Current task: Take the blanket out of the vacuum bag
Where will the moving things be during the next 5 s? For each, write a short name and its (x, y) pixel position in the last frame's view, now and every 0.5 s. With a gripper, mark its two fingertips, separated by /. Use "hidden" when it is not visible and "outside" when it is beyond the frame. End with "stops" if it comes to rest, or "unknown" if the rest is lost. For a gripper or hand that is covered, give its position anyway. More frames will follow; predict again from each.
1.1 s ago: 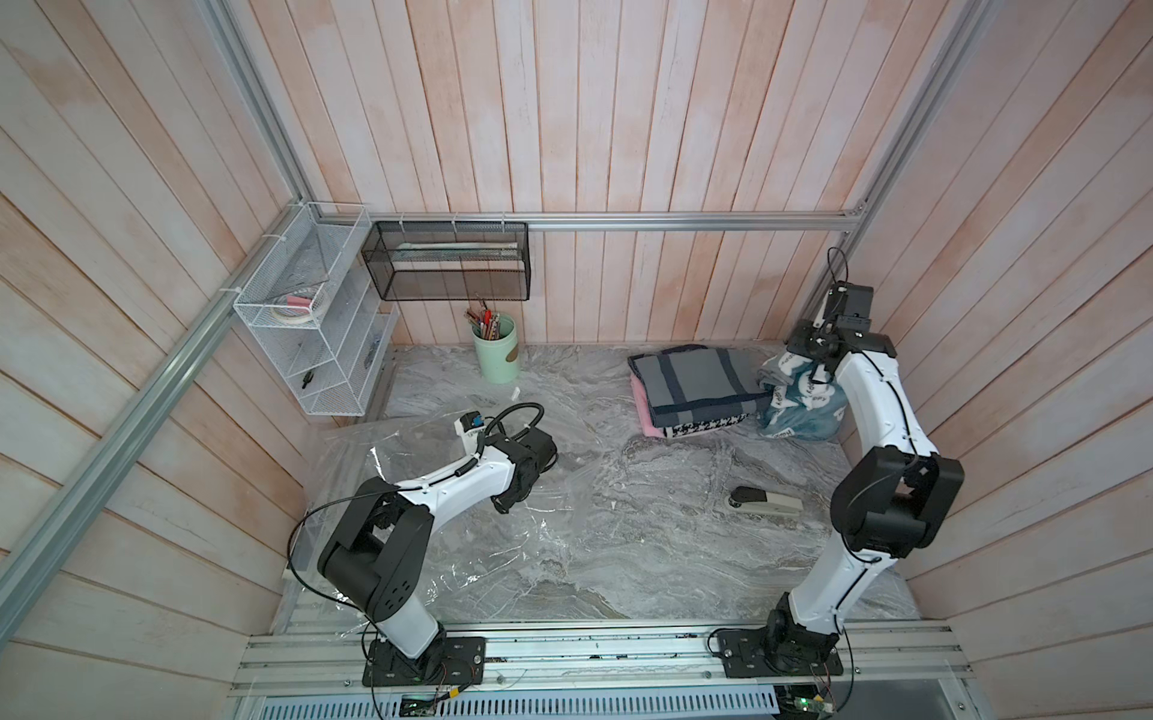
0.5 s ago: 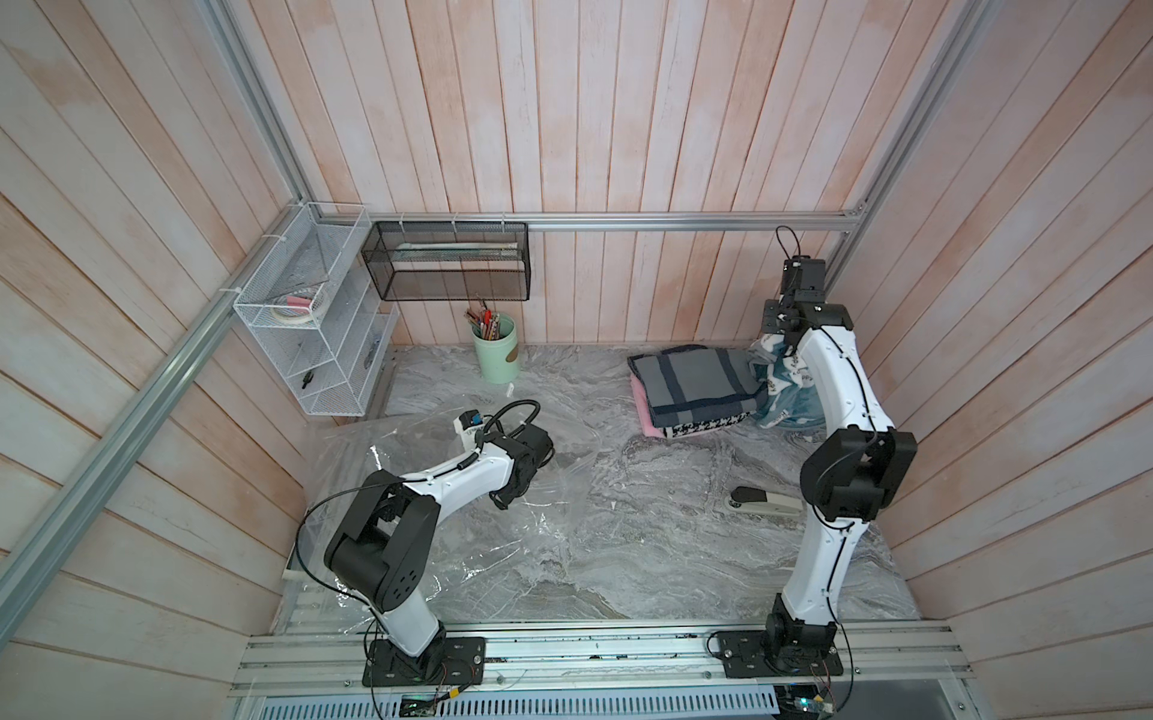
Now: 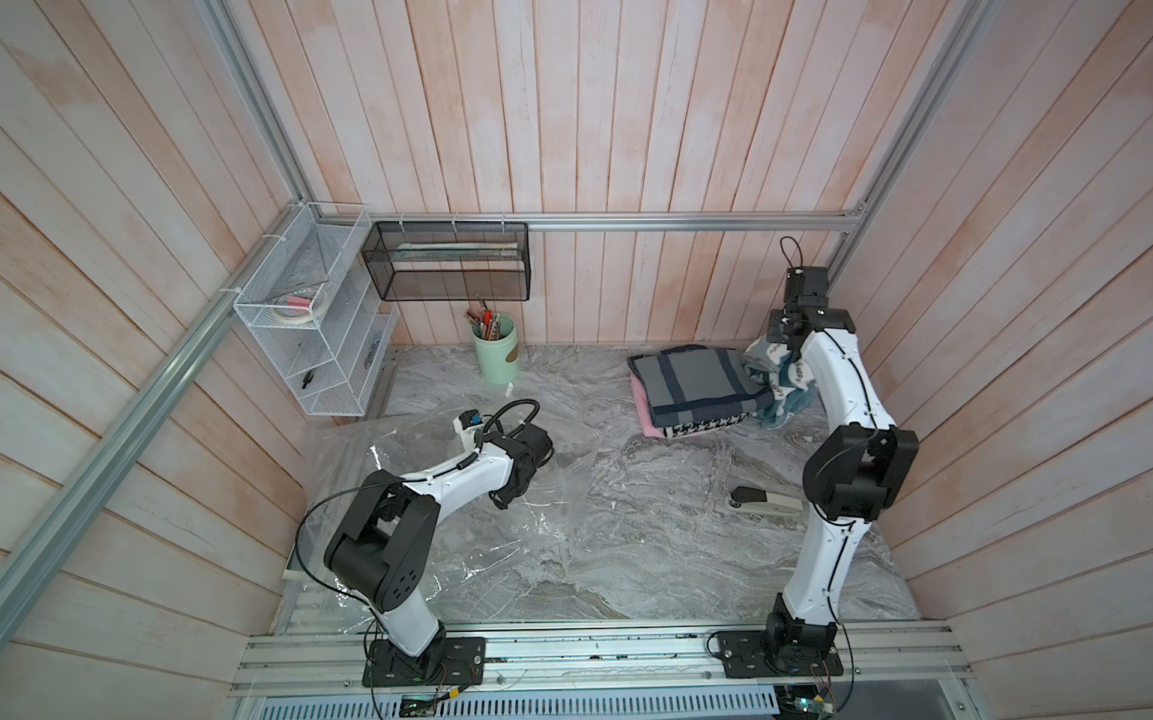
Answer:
teal blanket with white clouds: (782, 382) (810, 394) (777, 372) (739, 360) (703, 354) (680, 357) (667, 367) (657, 378) (652, 392) stops
dark plaid folded blanket: (695, 383) (695, 383) (694, 383) (686, 387) (676, 392) stops
robot's right gripper: (792, 328)/(795, 328) (870, 354)/(873, 354) (778, 328)/(780, 328) (662, 332)/(663, 332) (647, 374)/(648, 374) (680, 348)/(682, 348) (638, 389)/(639, 388) (632, 438)/(656, 422) (671, 386)/(702, 385) (677, 381)/(701, 386) (663, 386)/(682, 391)

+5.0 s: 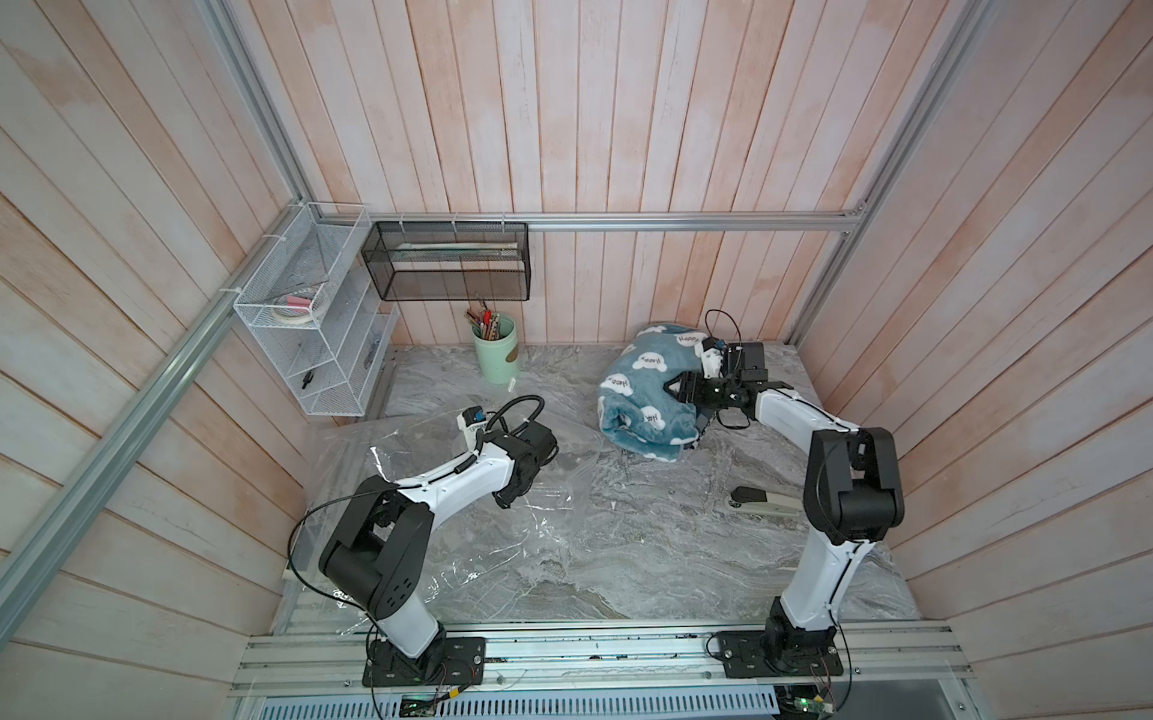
teal blanket with white clouds: (652, 392) (650, 392) (655, 386) (676, 378) (676, 401) (673, 402) (681, 407) (683, 410) stops
clear plastic vacuum bag: (450, 515) (450, 515) (450, 515) (450, 515) (451, 515) (454, 515) (455, 515) (457, 515) (459, 514) (468, 506) (476, 493)
robot's left gripper: (455, 462)/(455, 462) (455, 462)/(456, 461) (455, 462)/(455, 462) (456, 461)/(457, 461) (453, 464)/(454, 464) (459, 465)/(459, 465) (459, 464)/(460, 464) (461, 463)/(462, 463) (461, 463)/(462, 463) (486, 447)/(509, 446) (443, 445)/(491, 446)
robot's right gripper: (663, 386)/(682, 391) (666, 387)/(667, 388) (667, 360)/(668, 360) (708, 340)/(709, 341) (695, 400)/(709, 407) (689, 389)/(722, 390) (667, 407)/(698, 402) (686, 400)/(720, 399) (721, 421)/(754, 427) (730, 395)/(766, 400) (740, 438)/(782, 449)

